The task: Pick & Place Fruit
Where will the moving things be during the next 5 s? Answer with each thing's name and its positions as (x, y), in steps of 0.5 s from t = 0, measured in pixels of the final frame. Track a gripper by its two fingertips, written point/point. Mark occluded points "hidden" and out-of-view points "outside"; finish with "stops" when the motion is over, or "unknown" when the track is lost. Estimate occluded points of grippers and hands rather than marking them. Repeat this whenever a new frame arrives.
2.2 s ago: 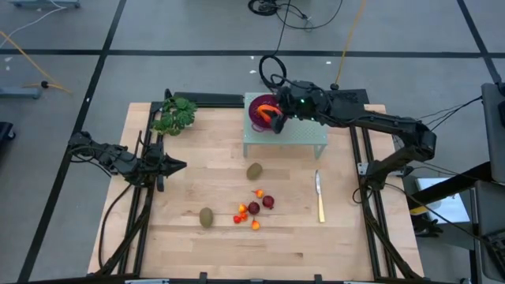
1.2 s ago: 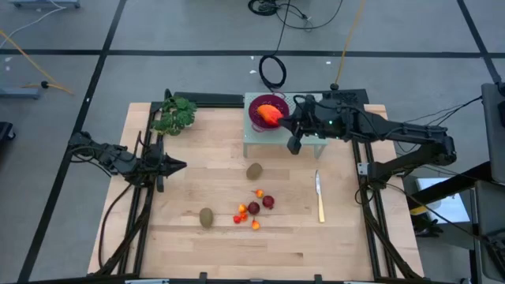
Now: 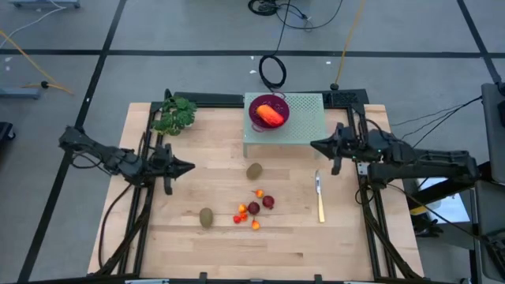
robot's left gripper: (195, 166)/(195, 166) (208, 177)/(208, 177) (209, 198)/(209, 198) (204, 219)/(204, 219) (199, 221)/(199, 221) (193, 230)/(193, 231) (195, 231)/(196, 232) (207, 215)/(208, 215) (213, 220)/(215, 221) (211, 219)/(219, 223) (211, 215)/(220, 217)

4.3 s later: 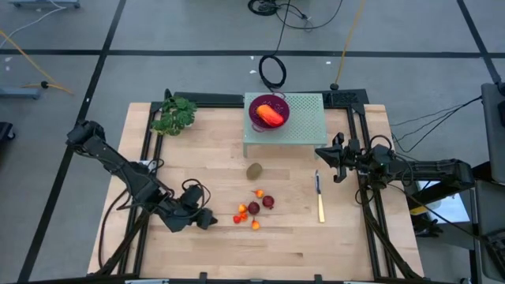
robot's left gripper: (211, 219)/(218, 222) (213, 217)/(221, 221) (205, 213)/(215, 213) (198, 217)/(211, 217) (197, 215)/(210, 215) (198, 219)/(211, 219) (199, 218)/(212, 218) (201, 214)/(214, 215) stops

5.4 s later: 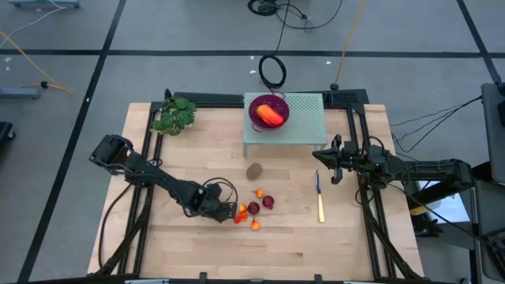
brown kiwi: hidden (234, 174) (240, 153) (241, 116) (259, 94) (268, 91) (273, 93) (274, 95) (274, 97) stops
robot's left gripper: (220, 214)/(229, 215) (234, 193)/(242, 193) (242, 152)/(249, 154) (242, 115)/(249, 120) (258, 92)/(266, 98) (268, 90)/(276, 96) (272, 89)/(278, 99) (273, 92)/(279, 101) (273, 92)/(278, 103) (273, 95)/(276, 106) (272, 93)/(275, 107)

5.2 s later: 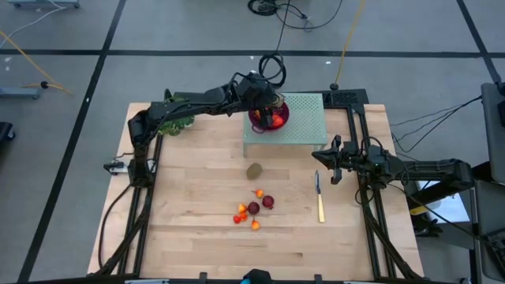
robot's left gripper: (271, 92)/(275, 107) (270, 87)/(274, 102) (259, 94)/(266, 110) (255, 136)/(261, 152) (254, 157)/(260, 171) (255, 168)/(262, 182) (257, 183)/(265, 196) (253, 181)/(262, 193) (251, 168)/(261, 180) stops

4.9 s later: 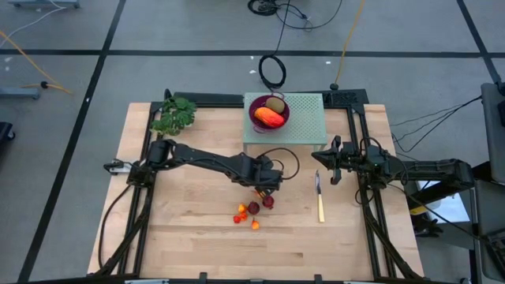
robot's left gripper: (252, 168)/(261, 179) (251, 166)/(260, 178) (251, 165)/(260, 176) (248, 166)/(256, 178) (250, 165)/(258, 176) (250, 169)/(258, 180) (249, 169)/(258, 180) (251, 171)/(256, 179) (250, 169)/(256, 177) (245, 163)/(251, 172) (246, 144)/(254, 153)

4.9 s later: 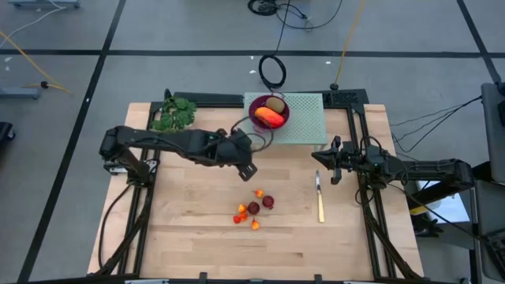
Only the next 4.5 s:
brown kiwi: hidden hidden (260, 101) (267, 93) (268, 95) (267, 98) (266, 101) (264, 103) stops
robot's left gripper: (244, 148)/(251, 156) (259, 121)/(267, 129) (258, 100)/(267, 107) (265, 91)/(274, 98) (266, 94)/(274, 100) (262, 97)/(271, 103) (262, 101)/(271, 107) (261, 102)/(269, 109) (258, 98)/(267, 108) (258, 98)/(267, 109)

